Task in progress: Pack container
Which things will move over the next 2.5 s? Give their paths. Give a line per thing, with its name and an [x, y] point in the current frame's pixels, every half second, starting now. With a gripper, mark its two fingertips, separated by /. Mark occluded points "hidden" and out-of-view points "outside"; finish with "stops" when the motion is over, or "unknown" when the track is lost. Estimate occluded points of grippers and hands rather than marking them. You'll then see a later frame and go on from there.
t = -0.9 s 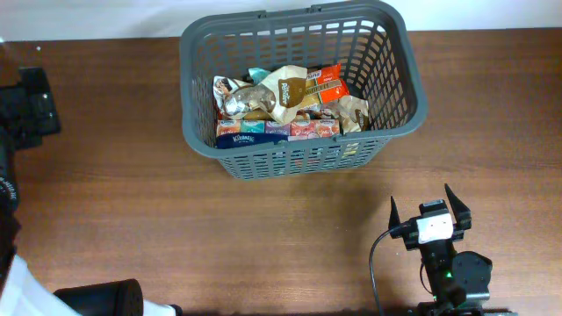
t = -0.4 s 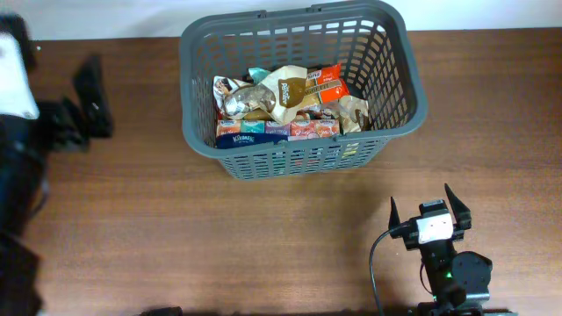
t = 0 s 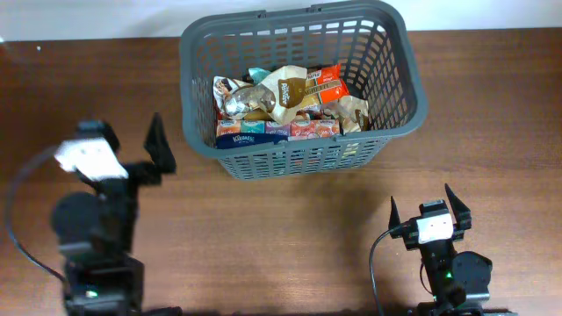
robot's left gripper: [101, 128]/[156, 122] [120, 184]/[169, 175] [126, 194]/[174, 186] [133, 202]/[178, 191] stops

